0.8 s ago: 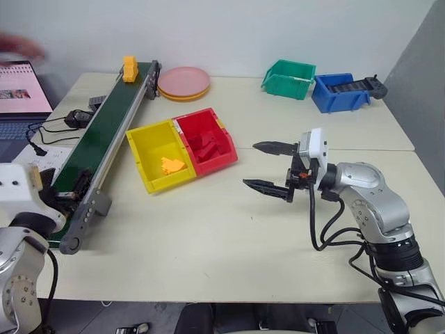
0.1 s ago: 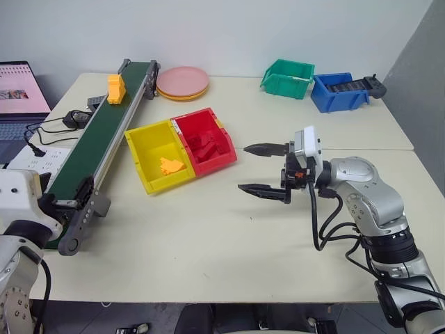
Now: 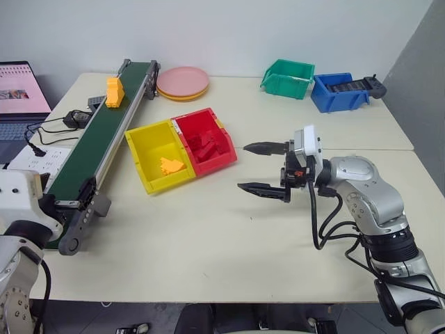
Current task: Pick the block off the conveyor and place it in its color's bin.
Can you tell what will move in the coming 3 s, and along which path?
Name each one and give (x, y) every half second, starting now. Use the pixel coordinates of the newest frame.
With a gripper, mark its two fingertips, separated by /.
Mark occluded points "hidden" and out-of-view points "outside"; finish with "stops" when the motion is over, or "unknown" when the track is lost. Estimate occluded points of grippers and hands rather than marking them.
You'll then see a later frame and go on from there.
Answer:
yellow toy block: (115, 93) (102, 113) (89, 134) (74, 160) (59, 186) (79, 166) (122, 135)
left gripper: (49, 173)/(93, 177) (48, 175)/(90, 176) (47, 177)/(88, 177) (46, 185)/(82, 184) (44, 193)/(75, 192) (69, 165)/(97, 164) (113, 134)/(138, 134)
right gripper: (243, 148)/(237, 184) (239, 154)/(236, 193) (236, 159)/(234, 200) (234, 161)/(234, 204) (233, 164)/(234, 207) (238, 159)/(239, 201) (250, 152)/(248, 193)

